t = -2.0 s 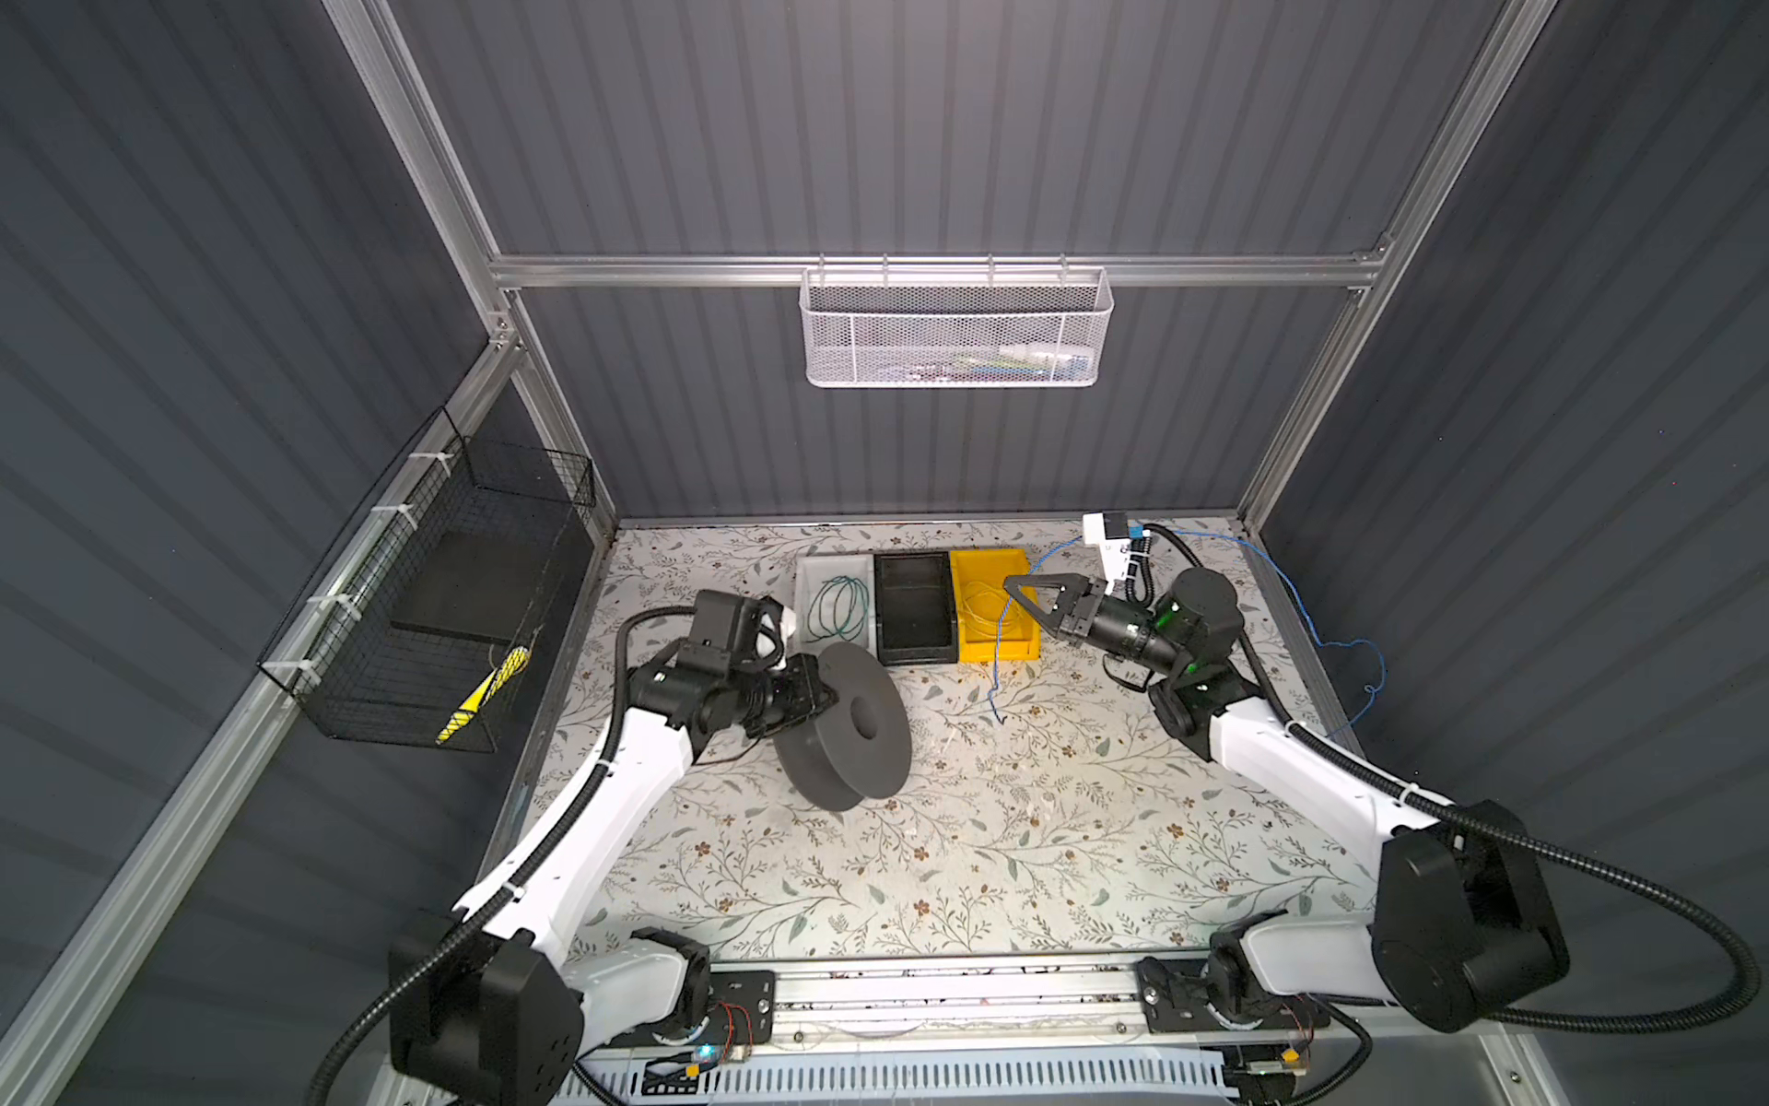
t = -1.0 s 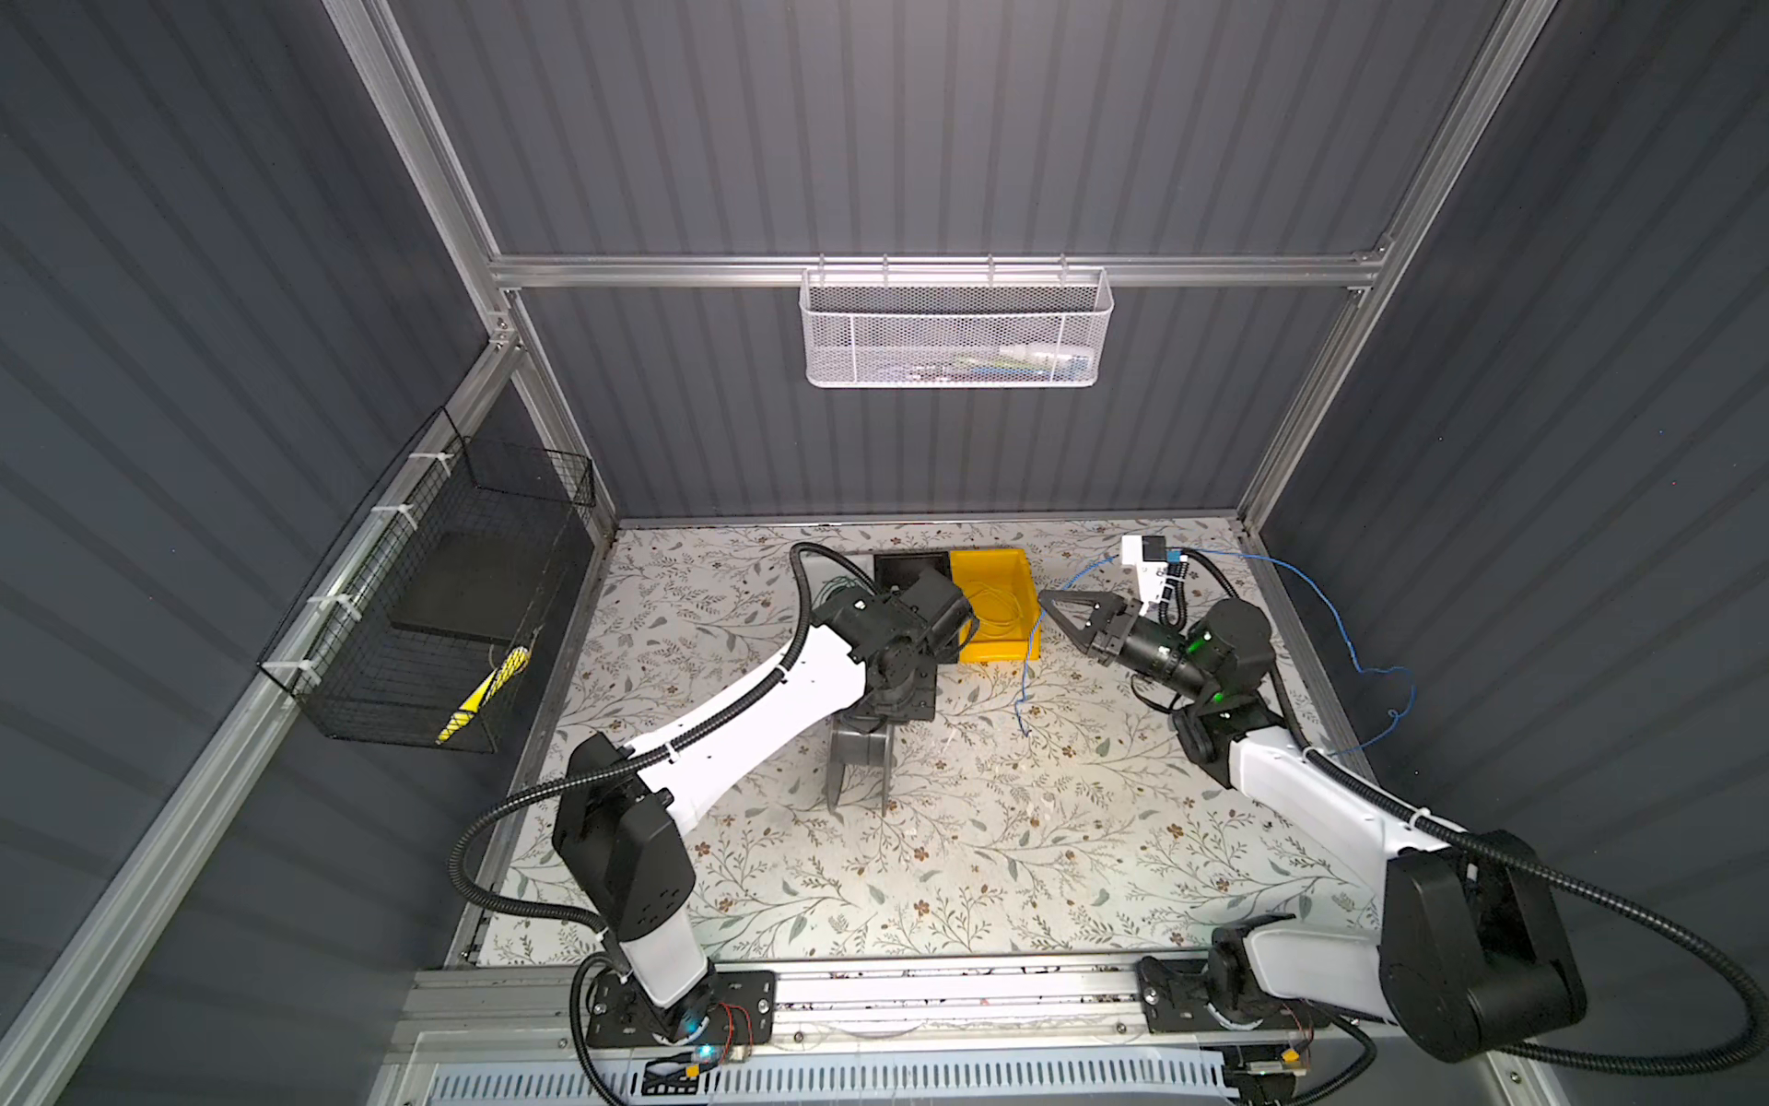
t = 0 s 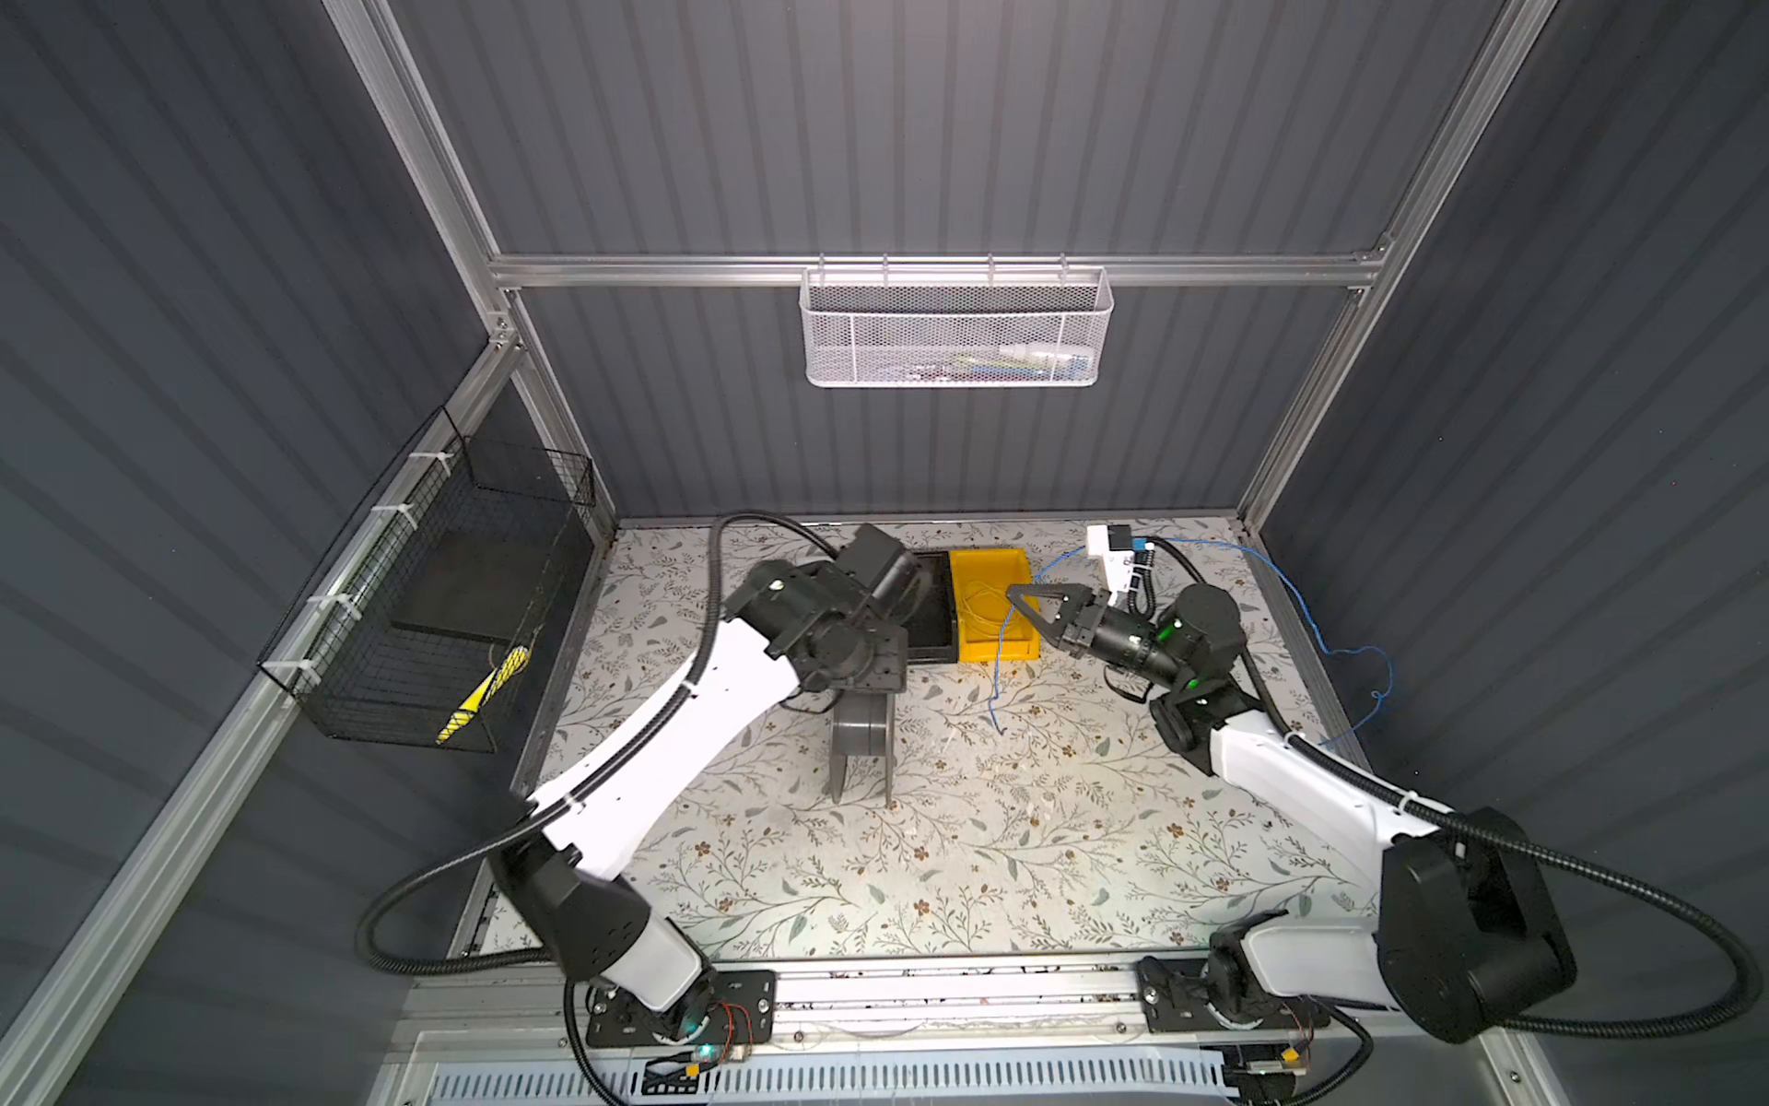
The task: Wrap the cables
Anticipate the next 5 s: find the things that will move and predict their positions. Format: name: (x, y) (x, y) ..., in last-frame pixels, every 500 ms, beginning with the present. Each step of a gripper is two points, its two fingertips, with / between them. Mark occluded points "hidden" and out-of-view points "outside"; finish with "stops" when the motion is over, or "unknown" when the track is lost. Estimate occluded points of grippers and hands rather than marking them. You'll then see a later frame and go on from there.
dark grey spool: (862, 724) (862, 724) (862, 724) (864, 719) (867, 711) (872, 706) (875, 701) (872, 693) stops
blue cable: (1235, 545) (1154, 543) (1119, 549) (1107, 549) (1109, 544) (1133, 536) stops
robot's left gripper: (837, 669)/(890, 669) (792, 708)/(851, 705) (793, 700)/(854, 699) (809, 701)/(867, 700) (797, 707)/(858, 704) (798, 703)/(853, 703) (831, 703)/(856, 702) (842, 710)/(853, 708) (828, 712)/(863, 707) (837, 714)/(854, 711) (839, 713)/(847, 710)
robot's right gripper: (1007, 595)/(1008, 595) (906, 587)/(907, 587) (879, 583)/(880, 583) (862, 587)/(862, 587) (862, 572)/(862, 572) (896, 542)/(896, 542) (890, 548)/(890, 548) (883, 547)/(883, 547) (870, 561)/(870, 561) (872, 556)/(872, 556) (881, 539)/(881, 539)

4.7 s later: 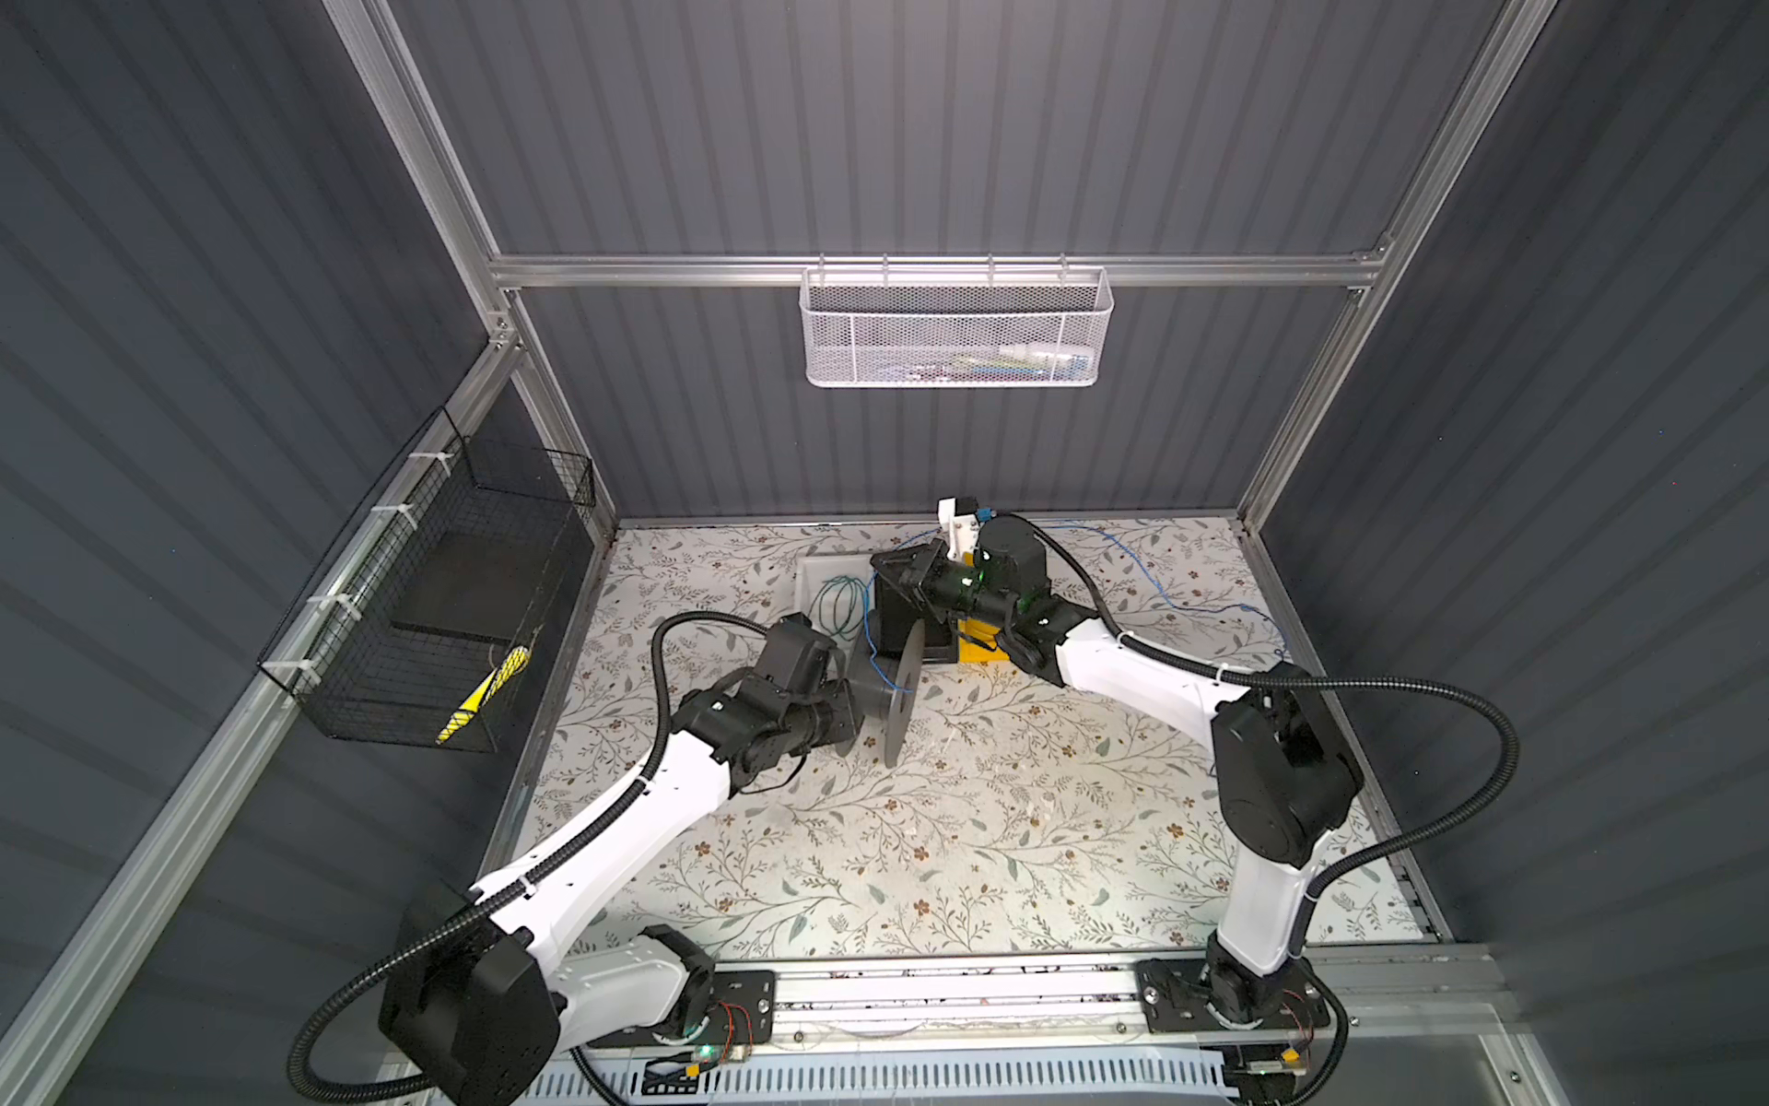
blue cable: (1108, 539) (1120, 537) (1123, 546) (1129, 566) (1136, 575) (1139, 583) (1139, 584) (1133, 586) (1133, 586) (1148, 619) (1165, 691)
robot's left gripper: (839, 713)/(853, 709) (839, 713)/(847, 710) (842, 704)/(850, 701) (842, 699)/(853, 695) (844, 696)/(867, 689) (827, 685)/(875, 684) (854, 676)/(896, 684) (868, 675)/(887, 679) (871, 676)/(874, 676) (858, 674)/(861, 674) (834, 631)/(838, 632)
robot's right gripper: (873, 557)/(873, 557) (876, 542)/(876, 542) (878, 547)/(879, 547) (896, 558)/(896, 559) (899, 574)/(899, 574) (911, 581)/(911, 581) (908, 578)/(908, 578) (896, 577)/(896, 577) (900, 577)/(900, 577) (911, 576)/(919, 588) (921, 595)/(929, 606)

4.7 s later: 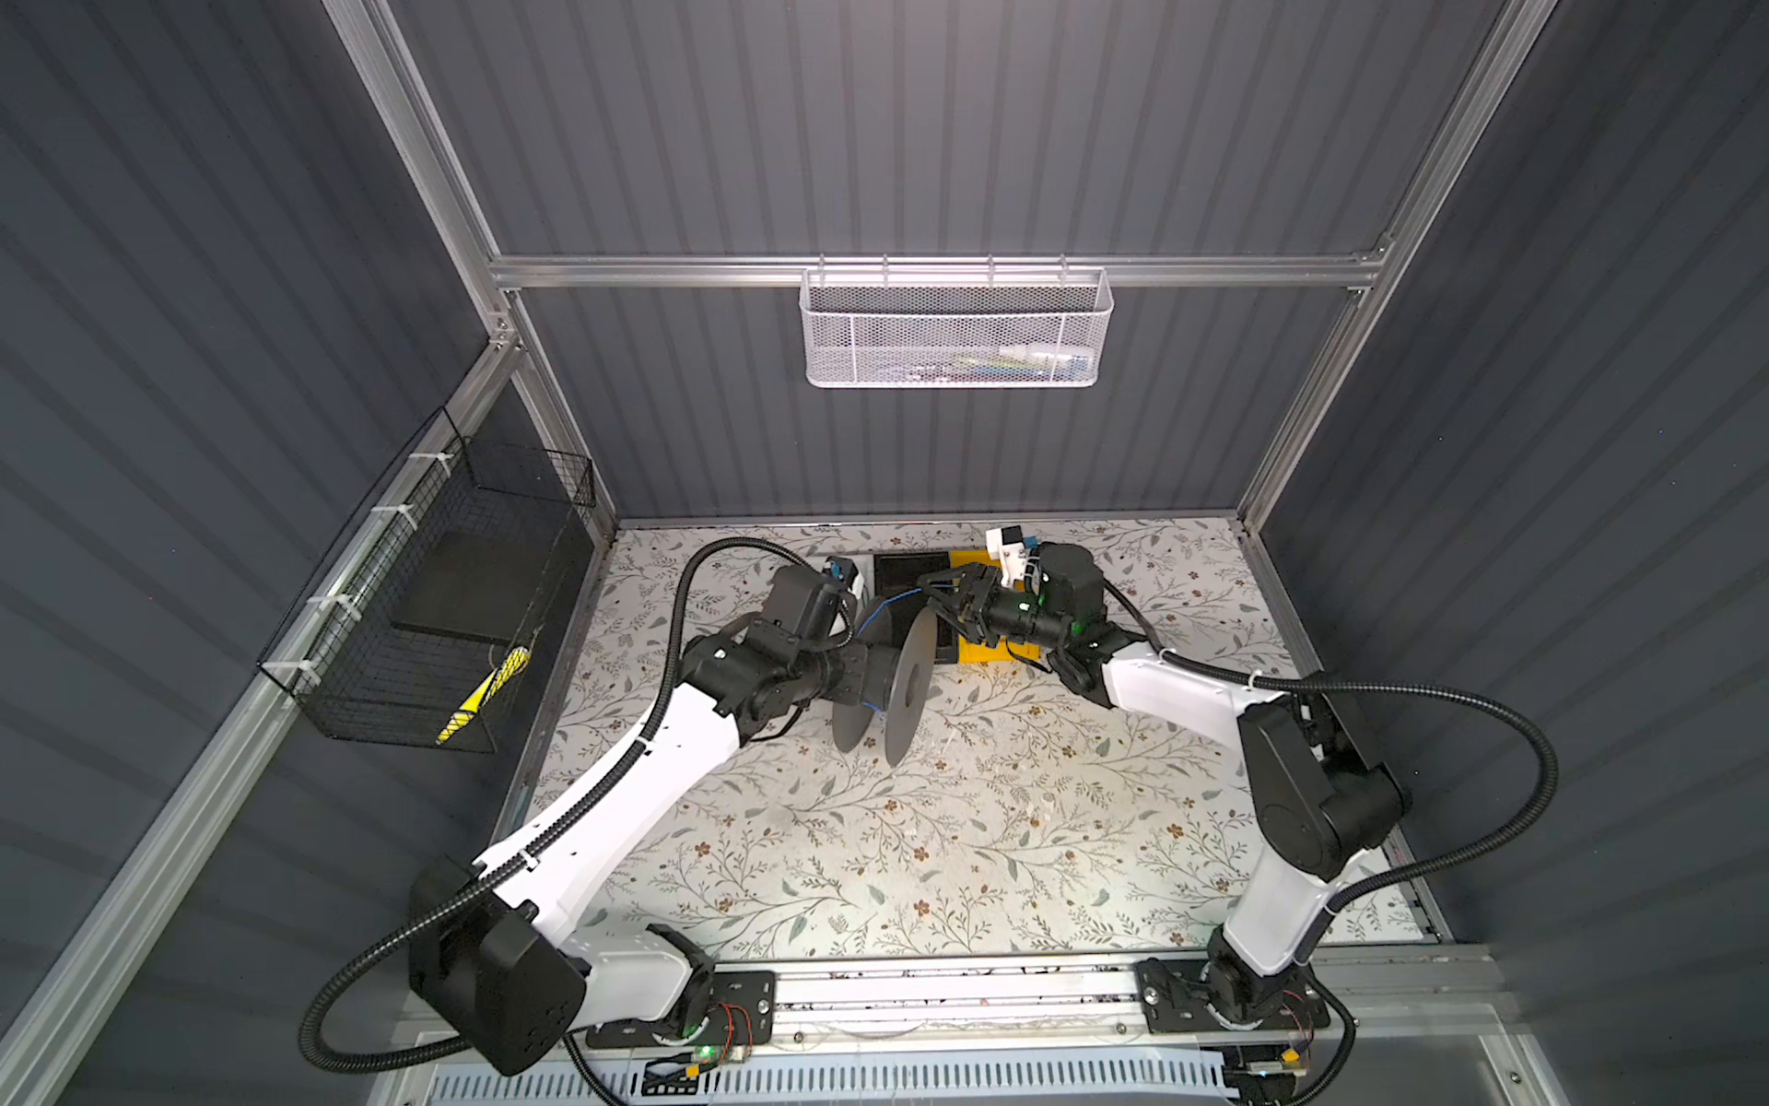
dark grey spool: (884, 680) (857, 650) (859, 658) (861, 666) (863, 673) (866, 680) (869, 682) (892, 654) (897, 616) (881, 584) (866, 551)
blue cable: (1155, 636) (1169, 719) (1175, 715) (1181, 711) (1186, 706) (1190, 695) (1177, 694) (1167, 710) (1156, 745) (1134, 788) (1113, 832)
robot's left gripper: (854, 659)/(857, 659) (830, 627)/(834, 628) (832, 641)/(836, 642) (836, 639)/(840, 640) (832, 644)/(835, 645) (838, 651)/(842, 653) (838, 650)/(842, 651) (848, 624)/(851, 626) (833, 582)/(837, 581) (827, 540)/(831, 538) (807, 501)/(810, 500)
robot's right gripper: (921, 579)/(929, 594) (929, 614)/(933, 621) (974, 590)/(992, 564) (983, 616)/(1017, 585) (995, 622)/(1018, 581) (980, 603)/(1007, 567) (986, 608)/(1000, 591) (1003, 605)/(1003, 604) (966, 648)/(966, 648) (931, 665)/(934, 661) (930, 703)/(934, 693)

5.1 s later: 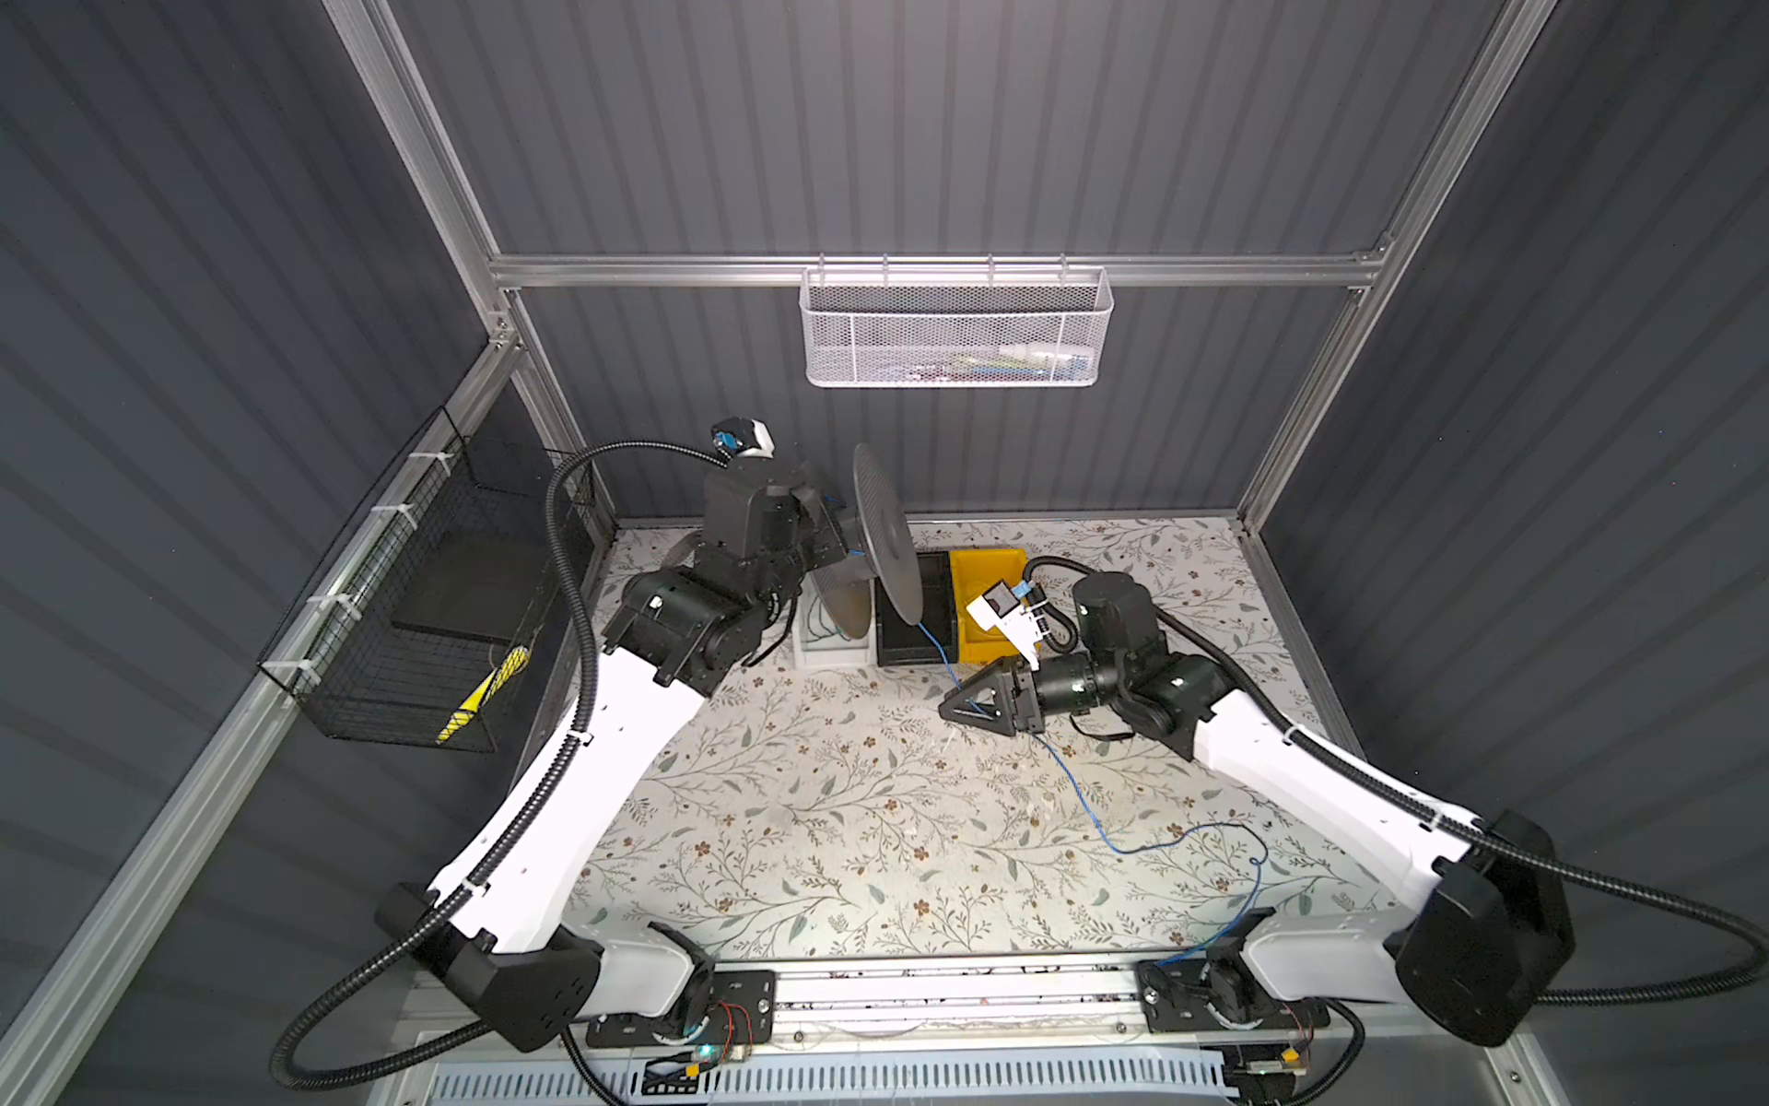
dark grey spool: (862, 545) (891, 566) (920, 588) (942, 614) (929, 639) (911, 629) (916, 633) (911, 602) (894, 565) (890, 552) (881, 568)
blue cable: (1108, 841) (1111, 805) (1114, 769) (1144, 764) (1189, 837) (1119, 813) (1087, 754) (1069, 773) (1032, 820) (1035, 800) (1048, 778)
robot's left gripper: (805, 504)/(809, 503) (811, 514)/(815, 513) (887, 523)/(891, 523) (925, 555)/(929, 556) (921, 585)/(923, 587) (881, 555)/(885, 557) (890, 567)/(893, 568) (865, 526)/(867, 526) (813, 518)/(816, 517) (849, 507)/(853, 506) (852, 504)/(857, 504)
robot's right gripper: (940, 712)/(944, 701) (963, 730)/(963, 730) (956, 628)/(956, 628) (979, 545)/(979, 545) (1010, 584)/(1010, 584) (1026, 624)/(1027, 620) (1051, 611)/(1051, 611) (1031, 647)/(1031, 647) (948, 694)/(948, 694) (907, 673)/(907, 673) (879, 643)/(879, 642)

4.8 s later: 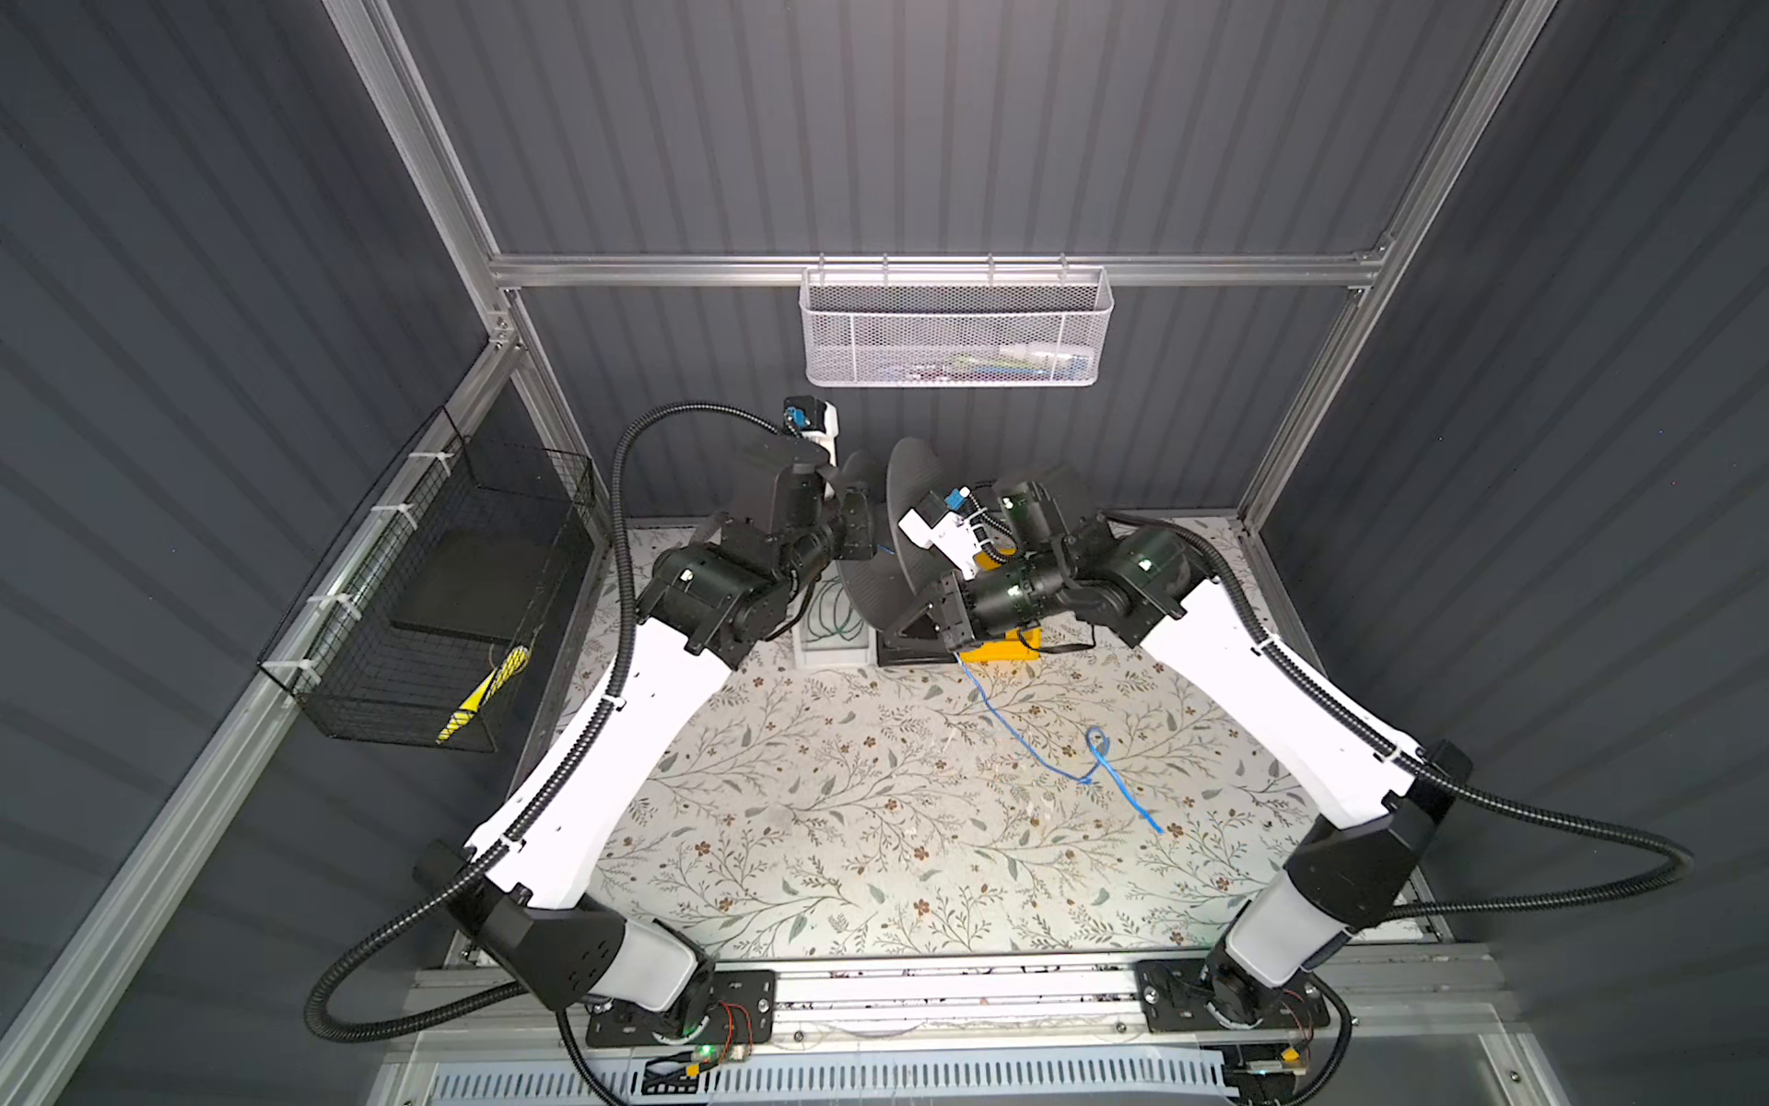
dark grey spool: (890, 542) (868, 608) (833, 601) (835, 592) (834, 593) (829, 599) (824, 606) (847, 657) (871, 708) (912, 722) (909, 561)
blue cable: (1050, 763) (1045, 799) (837, 805) (856, 796) (848, 797) (832, 799) (815, 802) (929, 682) (1042, 561) (1045, 628) (1036, 597)
robot's left gripper: (857, 499)/(862, 499) (849, 546)/(854, 546) (827, 543)/(831, 544) (823, 527)/(828, 528) (822, 532)/(826, 533) (819, 540)/(823, 541) (815, 547)/(819, 548) (821, 573)/(825, 575) (871, 643)/(875, 645) (902, 647)/(905, 649) (854, 507)/(856, 507)
robot's right gripper: (882, 639)/(882, 639) (905, 700)/(907, 700) (944, 743)/(943, 743) (951, 785)/(967, 766) (925, 868)/(950, 839) (937, 914)/(954, 894) (960, 915)/(960, 914) (1042, 679)/(1043, 678) (1134, 463)/(1134, 463) (1143, 550)/(1144, 550) (1122, 641)/(1122, 641)

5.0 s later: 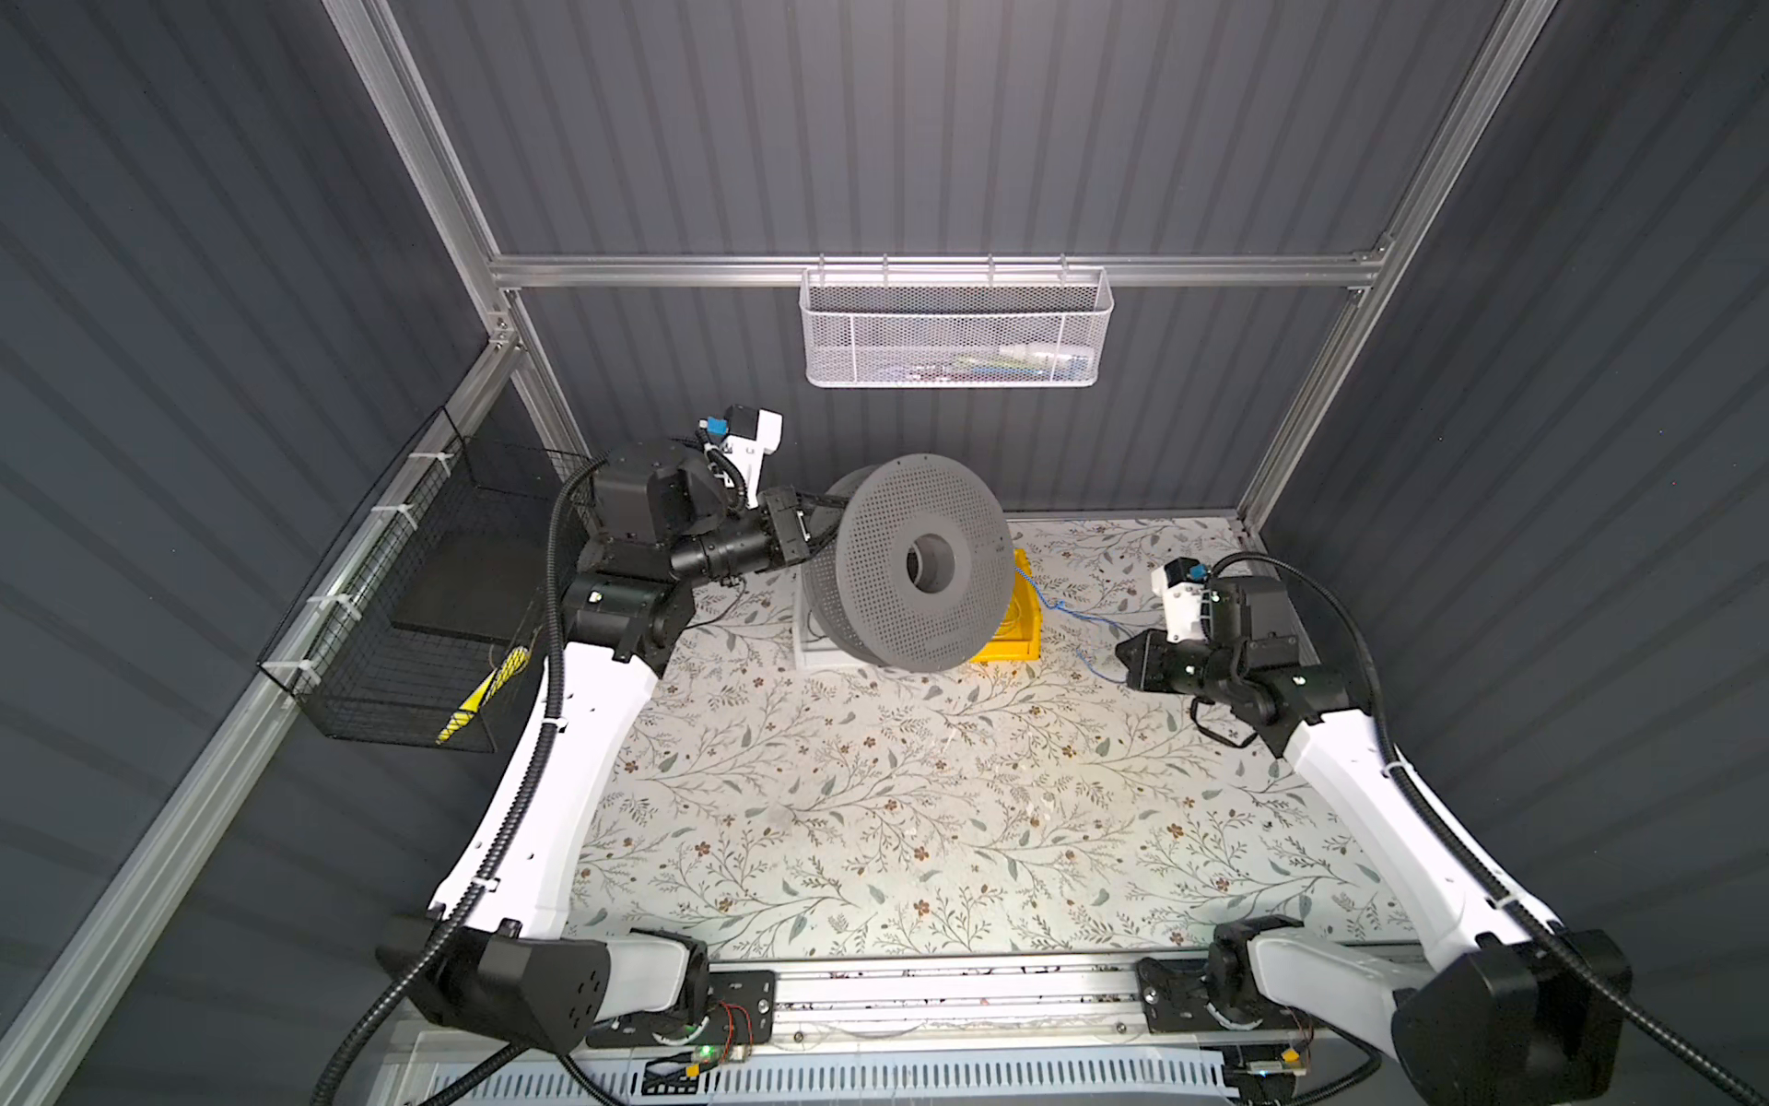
dark grey spool: (909, 561) (849, 500) (898, 581) (932, 618) (952, 638) (948, 650) (934, 642) (907, 603) (902, 591) (899, 564) (903, 566)
blue cable: (1036, 597) (945, 655) (895, 664) (958, 582) (978, 573) (990, 567) (1004, 720) (978, 686) (978, 672) (985, 634) (989, 626)
robot's left gripper: (854, 508)/(856, 507) (789, 469)/(792, 467) (865, 521)/(869, 521) (921, 565)/(925, 567) (919, 567)/(922, 569) (923, 570)/(926, 571) (907, 566)/(910, 568) (879, 537)/(882, 537) (871, 530)/(874, 530) (857, 513)/(861, 512) (854, 518)/(858, 517)
robot's right gripper: (1122, 641)/(1122, 641) (994, 716)/(994, 715) (904, 647)/(904, 647) (989, 529)/(989, 529) (1021, 567)/(1021, 567) (1043, 574)/(1041, 574) (1051, 577)/(1048, 575) (1027, 685)/(1039, 666) (1021, 744)/(1043, 725) (1026, 724)/(1050, 706) (1017, 690)/(1035, 665)

